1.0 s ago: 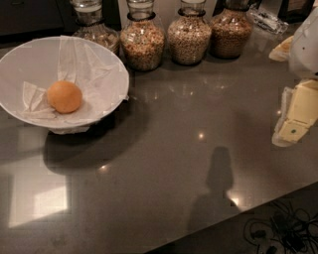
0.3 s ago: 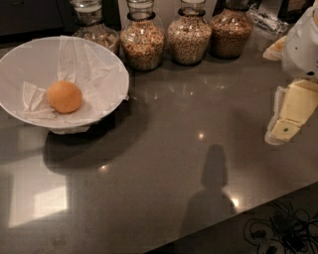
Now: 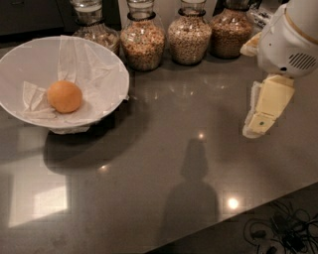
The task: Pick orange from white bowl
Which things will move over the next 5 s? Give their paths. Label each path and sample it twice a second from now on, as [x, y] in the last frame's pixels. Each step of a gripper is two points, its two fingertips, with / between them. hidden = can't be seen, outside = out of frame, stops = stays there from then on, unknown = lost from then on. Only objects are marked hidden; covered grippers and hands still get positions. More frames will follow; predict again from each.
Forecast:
robot gripper: [249, 134]/[242, 52] [220, 122]/[211, 40] [203, 114]/[193, 32] [174, 107]/[163, 26] [154, 102]/[141, 23] [137, 98]/[123, 22] [121, 94]/[105, 21] [101, 97]/[86, 24] [63, 100]/[54, 28] [60, 102]/[51, 31] [59, 108]/[50, 44]

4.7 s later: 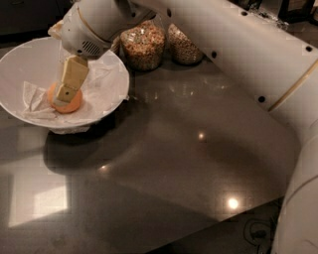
robot gripper: [58, 104]/[49, 33] [59, 111]/[51, 49] [60, 112]/[52, 58] [60, 111]/[52, 65] [60, 111]/[53, 71] [59, 111]/[54, 77] [58, 111]/[55, 83] [58, 111]/[55, 85] [57, 111]/[55, 85] [57, 109]/[55, 83] [58, 104]/[55, 76]

